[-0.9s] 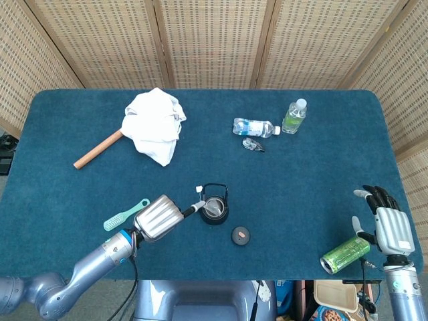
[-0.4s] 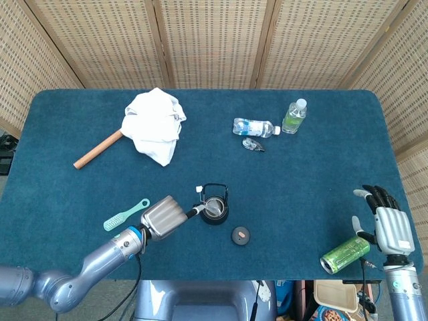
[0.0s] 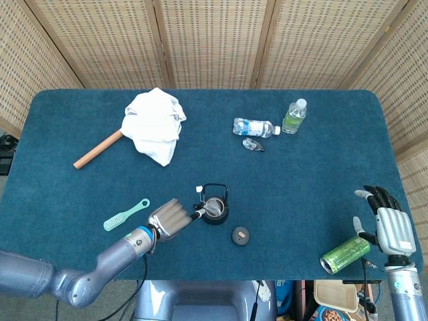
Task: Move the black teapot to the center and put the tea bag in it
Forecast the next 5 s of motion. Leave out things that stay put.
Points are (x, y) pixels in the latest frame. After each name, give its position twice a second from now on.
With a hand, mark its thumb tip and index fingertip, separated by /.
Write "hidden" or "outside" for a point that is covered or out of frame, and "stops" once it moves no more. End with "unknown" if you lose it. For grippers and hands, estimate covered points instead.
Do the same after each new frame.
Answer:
left robot hand: (201, 213)/(206, 210) (203, 213)/(209, 209) (207, 213)/(212, 209) (207, 214)/(212, 211) (209, 213)/(215, 210) (210, 213)/(215, 209) (209, 215)/(214, 212) stops

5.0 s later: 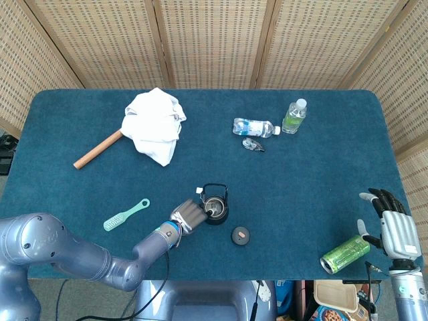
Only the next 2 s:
left robot hand: (207, 215)/(213, 212) (205, 212)/(213, 207) (185, 206)/(203, 190) (124, 198)/(141, 170) (64, 200)/(68, 165)

